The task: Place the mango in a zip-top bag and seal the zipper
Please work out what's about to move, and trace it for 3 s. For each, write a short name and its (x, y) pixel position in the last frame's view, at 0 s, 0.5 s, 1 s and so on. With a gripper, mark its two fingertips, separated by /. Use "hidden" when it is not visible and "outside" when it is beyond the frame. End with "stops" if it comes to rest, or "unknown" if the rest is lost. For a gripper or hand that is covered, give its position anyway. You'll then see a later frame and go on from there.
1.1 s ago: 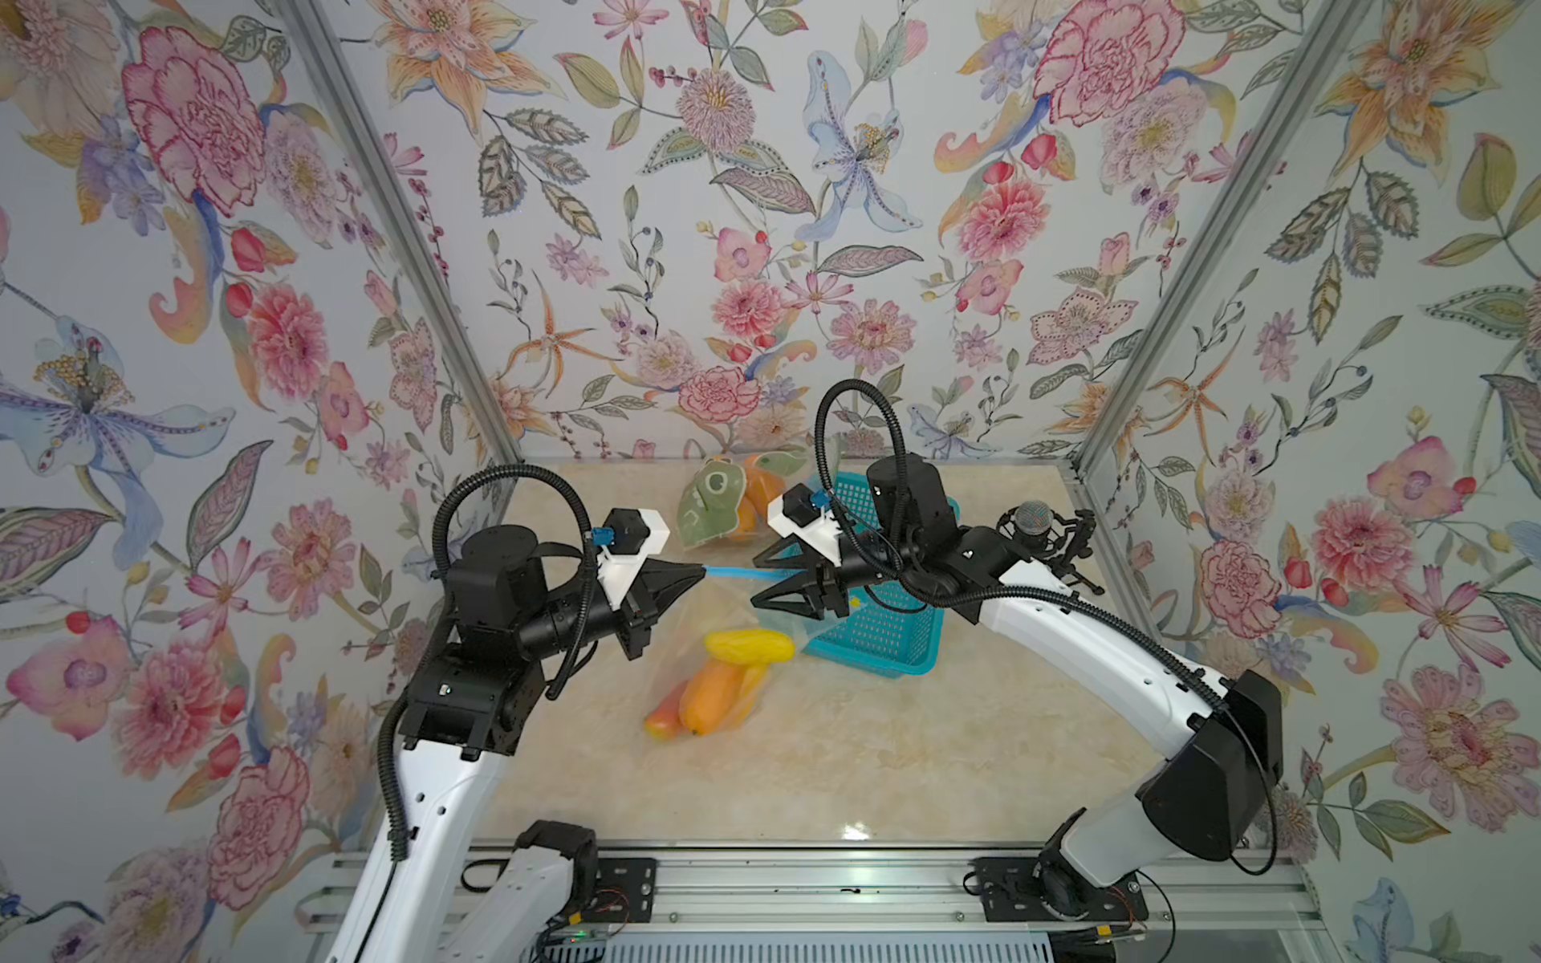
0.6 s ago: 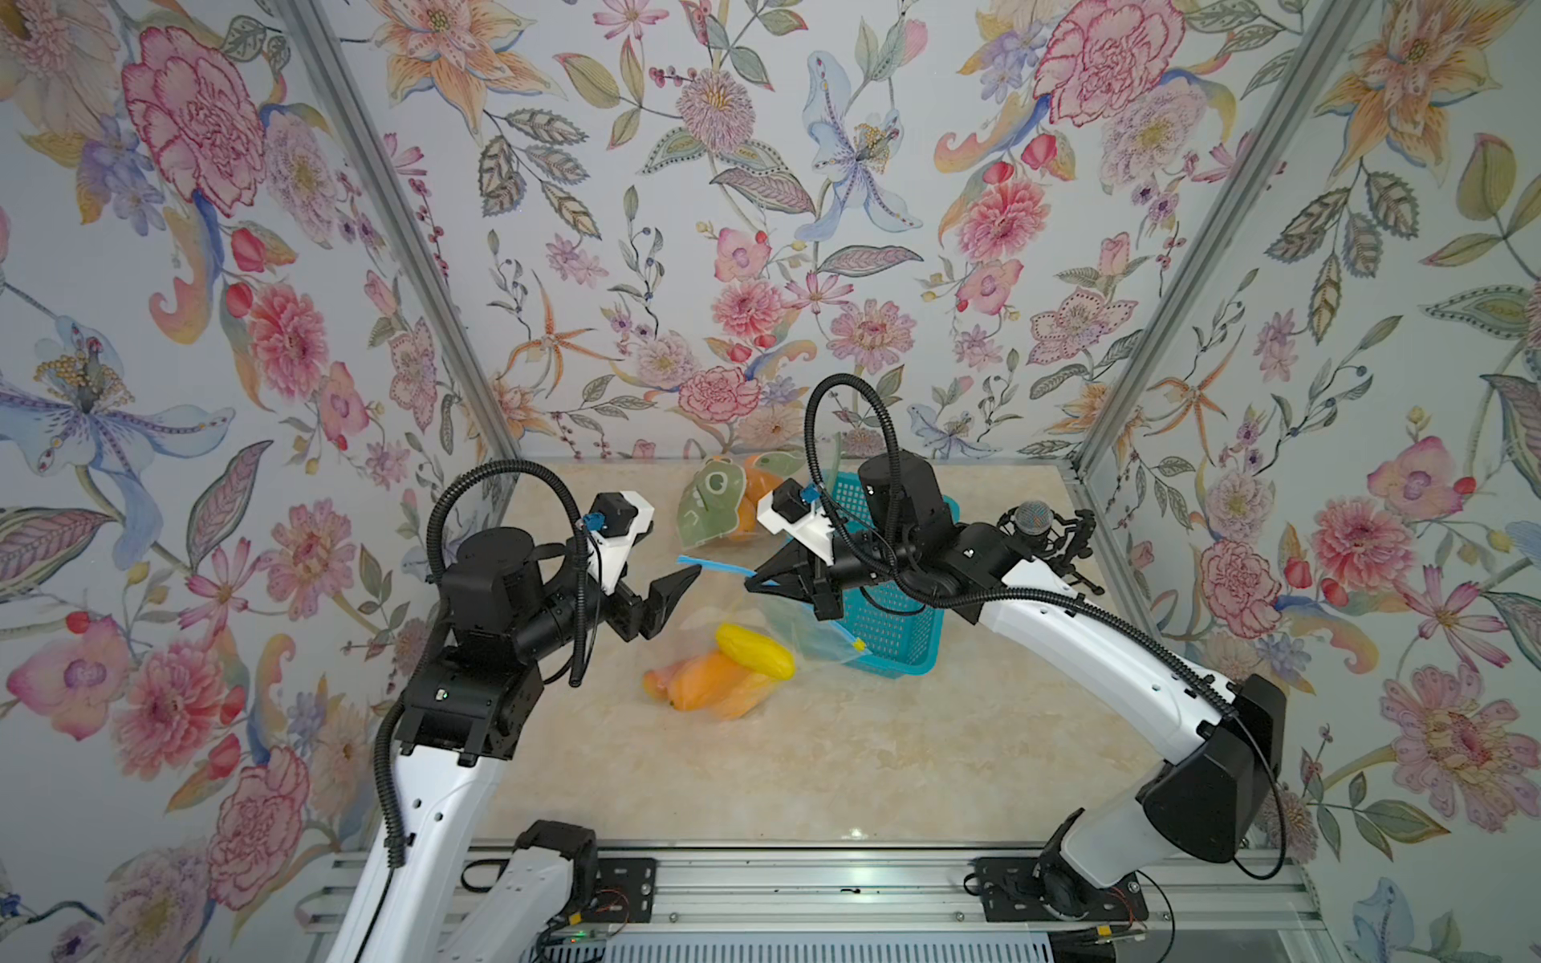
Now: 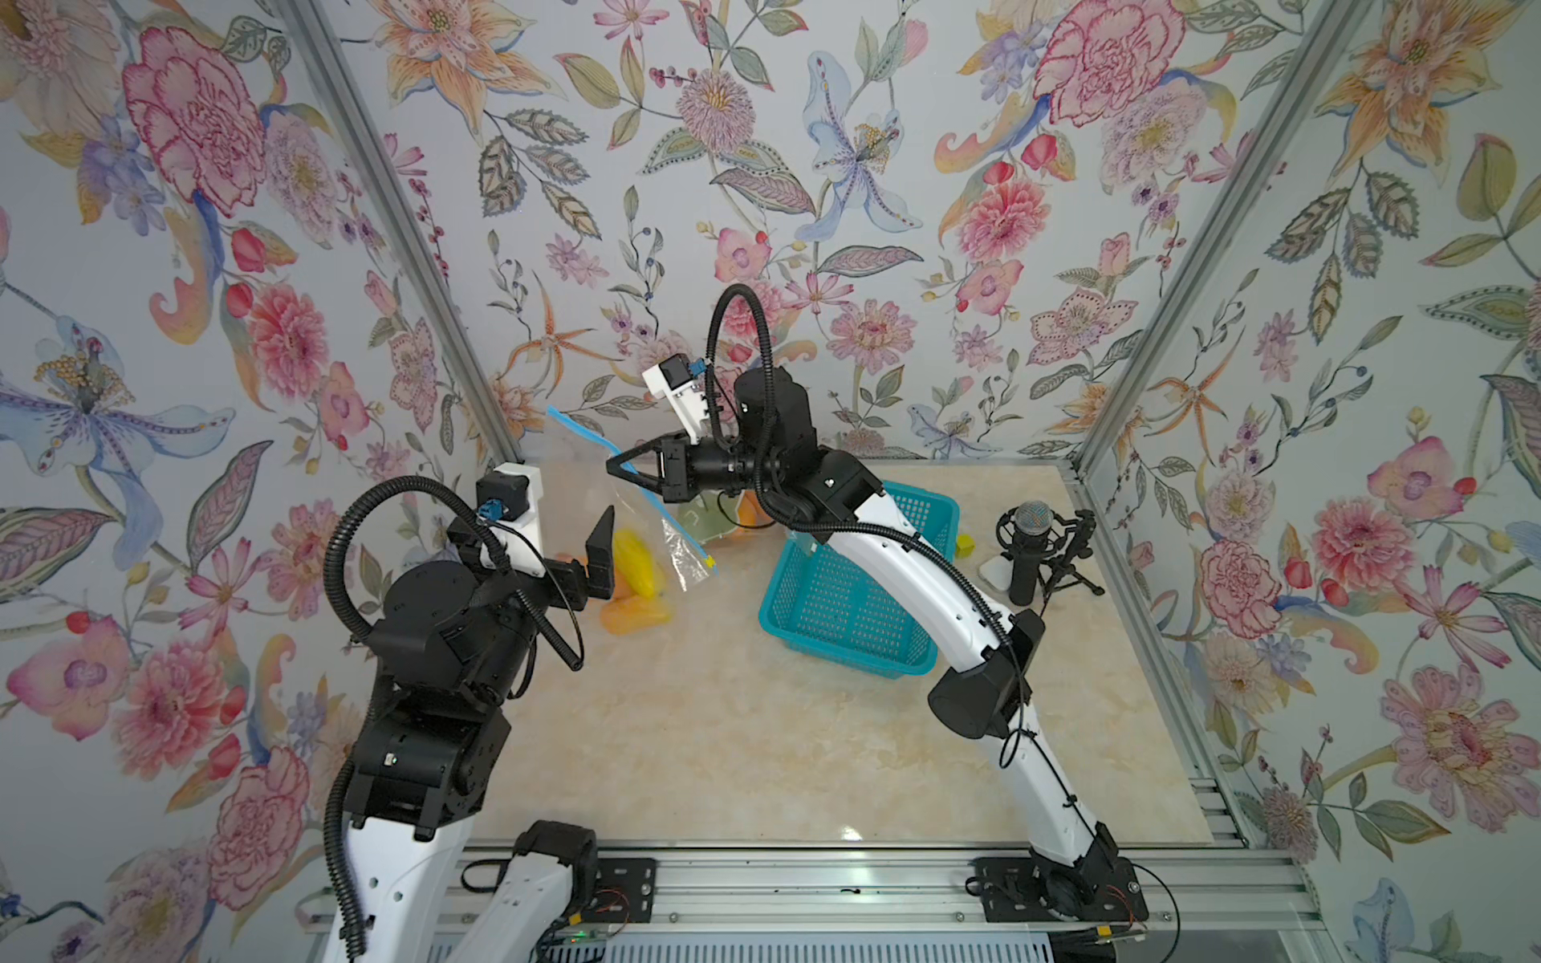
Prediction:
clear zip-top bag with mangoes: (636, 542) (673, 548) (710, 554) (739, 559) stops
robot's left gripper: (523, 493)/(612, 510) (533, 493)/(620, 508) (548, 499)/(630, 513) (580, 522)/(653, 534) (552, 546)/(620, 548) (539, 592)/(601, 590) (548, 594)/(611, 591)
robot's right gripper: (609, 465)/(610, 465) (721, 497)/(722, 498) (795, 471)/(824, 490) (911, 464)/(968, 475) (1054, 573)/(1125, 597) (996, 608)/(1060, 615) (985, 594)/(1047, 597)

